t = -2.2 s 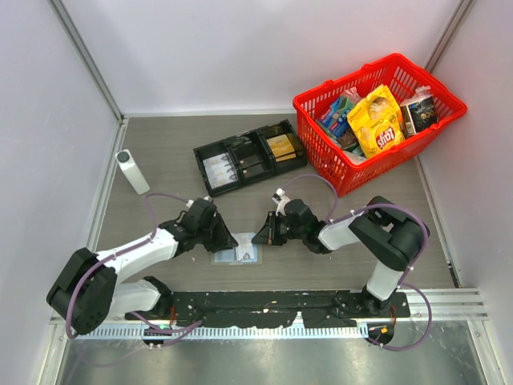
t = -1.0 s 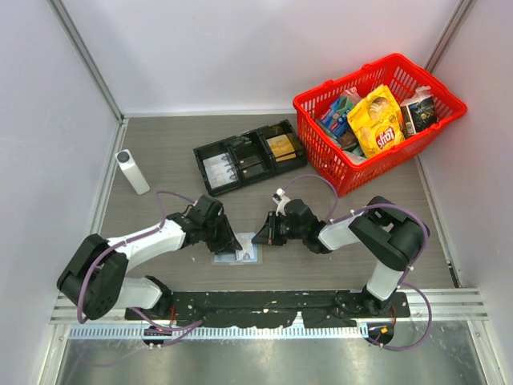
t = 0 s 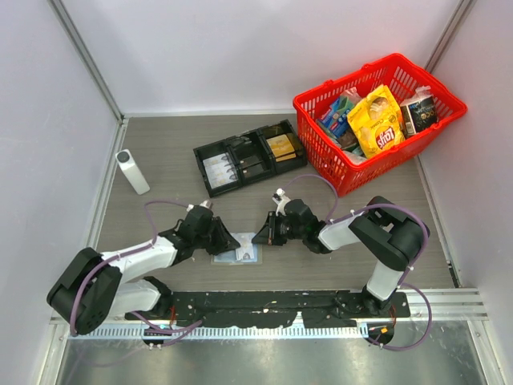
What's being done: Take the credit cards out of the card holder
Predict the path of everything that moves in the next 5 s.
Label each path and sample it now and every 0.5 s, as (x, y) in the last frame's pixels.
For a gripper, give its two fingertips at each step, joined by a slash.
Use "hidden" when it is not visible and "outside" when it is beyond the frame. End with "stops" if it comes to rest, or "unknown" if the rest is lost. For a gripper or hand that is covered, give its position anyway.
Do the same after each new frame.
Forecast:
white credit card: (244, 246) (244, 246) (244, 246) (244, 246) (244, 246) (238, 247) (234, 247) (231, 248) (231, 248) (230, 247) (229, 244)
robot's left gripper: (235, 245)/(238, 243) (233, 243)/(235, 242) (236, 243)/(238, 241) (235, 242)/(239, 240) (236, 242)/(236, 242) (229, 241)/(229, 241) (226, 242)/(226, 242) (222, 242)/(222, 242) (222, 242)/(222, 242) (224, 244)/(225, 243) (222, 239)/(222, 239)
robot's right gripper: (254, 241)/(254, 241) (254, 241)/(254, 241) (254, 241)/(254, 241) (254, 241)/(254, 241) (254, 241)/(254, 241) (254, 241)/(254, 241) (259, 237)/(261, 236) (244, 235)/(246, 235) (237, 241)/(239, 240) stops

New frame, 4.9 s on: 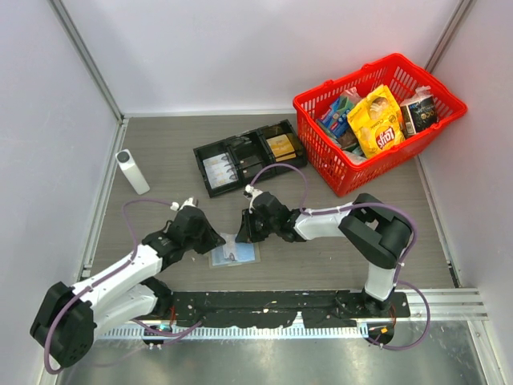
white credit card: (229, 246) (222, 226) (224, 194) (228, 189) (229, 186) (238, 180) (251, 189) (257, 204) (257, 209) (250, 204) (228, 182)
robot's left gripper: (223, 240)/(223, 240) (216, 220)/(216, 220) (216, 191)/(216, 191) (220, 186)/(220, 186) (221, 185)/(221, 185) (212, 180)/(226, 181) (227, 172)/(246, 190) (248, 184)/(254, 199) (254, 200)/(255, 209) (252, 205)/(252, 205) (227, 171)/(227, 171)
robot's right gripper: (237, 240)/(238, 240) (238, 223)/(249, 222) (240, 206)/(249, 206) (239, 201)/(243, 200) (238, 194)/(239, 194) (248, 179)/(248, 179) (263, 190)/(263, 190) (270, 206)/(270, 206) (268, 208)/(268, 208) (267, 209)/(267, 207) (273, 211)/(284, 194)

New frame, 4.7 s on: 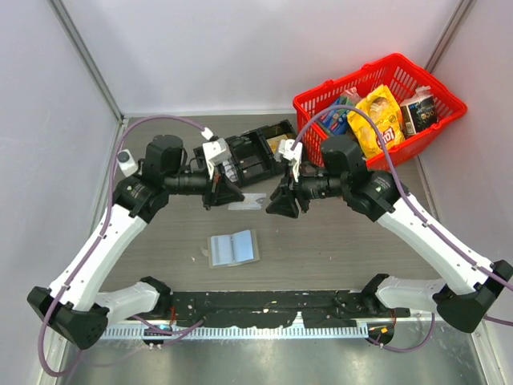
card holder with blue sleeves: (233, 249) (233, 249) (233, 249) (233, 249) (233, 249) (236, 247) (240, 243) (244, 240) (247, 236) (249, 232) (251, 230)
white credit card: (247, 201) (217, 171) stops
robot's left gripper: (244, 196)/(244, 196) (221, 160)/(221, 160) (222, 154)/(222, 154) (226, 163)/(226, 163) (210, 163)/(217, 161) (198, 210)/(208, 209) (204, 252)/(211, 250) (227, 245)/(228, 245) (231, 242)/(231, 242) stops
robot's right gripper: (267, 209)/(270, 198) (274, 210)/(288, 195) (278, 210)/(292, 197) (276, 208)/(291, 195) (272, 209)/(287, 197) (250, 229)/(265, 217) (237, 254)/(247, 245) (249, 229)/(261, 222) (239, 234)/(254, 223) (237, 236)/(253, 224) (241, 234)/(257, 223)

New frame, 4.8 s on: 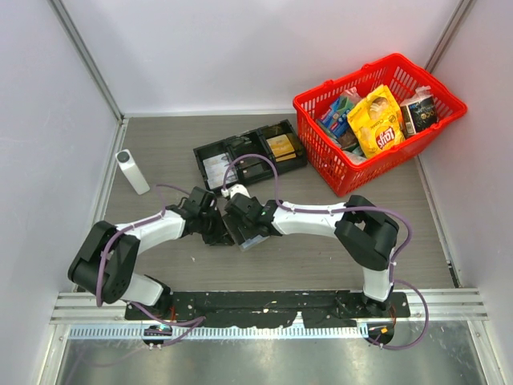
robot's left gripper: (232, 243)/(233, 242) (230, 245)/(231, 245) (228, 248)/(228, 248) (226, 249)/(227, 248) (226, 249)/(227, 248) (226, 249)/(227, 248) (226, 249)/(227, 248) (226, 248)/(226, 248) (221, 249)/(222, 248) (209, 234)/(218, 231) (221, 224)/(233, 218)
robot's right gripper: (240, 235)/(257, 224) (245, 231)/(261, 220) (262, 214)/(280, 205) (230, 225)/(247, 213) (233, 238)/(249, 226) (231, 240)/(247, 228) (235, 236)/(251, 224) (241, 226)/(258, 214) (262, 219)/(278, 210) (249, 213)/(255, 210) (258, 227)/(259, 226)

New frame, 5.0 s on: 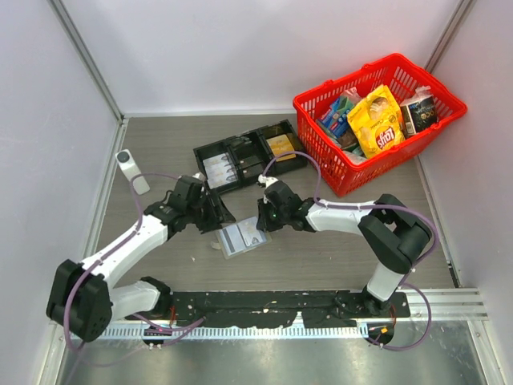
robot's left gripper: (223, 225)/(234, 219) (236, 229)/(243, 224) (238, 230)/(245, 225) (240, 230)/(246, 225) (244, 229)/(246, 227) (245, 226)/(245, 226) (243, 228)/(243, 228) (241, 235)/(241, 235) stops

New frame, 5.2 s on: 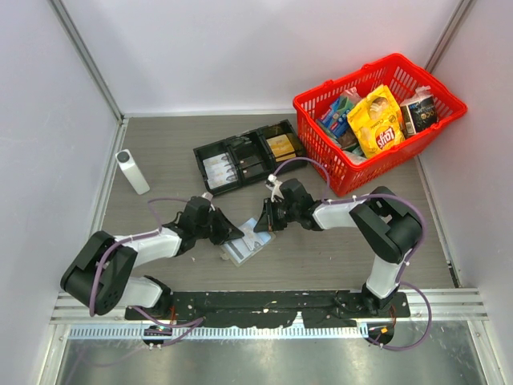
white credit card: (249, 238) (250, 237) (245, 240) (239, 244) (235, 235) (226, 208) (215, 173) (220, 169) hidden hidden hidden
robot's left gripper: (242, 234)/(243, 233) (244, 233)/(244, 233) (237, 238)/(237, 238) (230, 238)/(230, 238) (229, 234)/(229, 234) (220, 206)/(220, 206) (209, 168)/(209, 168) (217, 152)/(217, 152) (219, 157)/(219, 157) (215, 173)/(222, 163) (210, 170)/(228, 153)
robot's right gripper: (256, 230)/(257, 229) (256, 229)/(257, 229) (256, 229)/(257, 229) (256, 228)/(257, 228) (256, 222)/(266, 221) (260, 202)/(272, 200) (272, 198)/(287, 195) (277, 200)/(292, 196) (277, 202)/(292, 198) (276, 203)/(291, 199) (270, 210)/(285, 205)

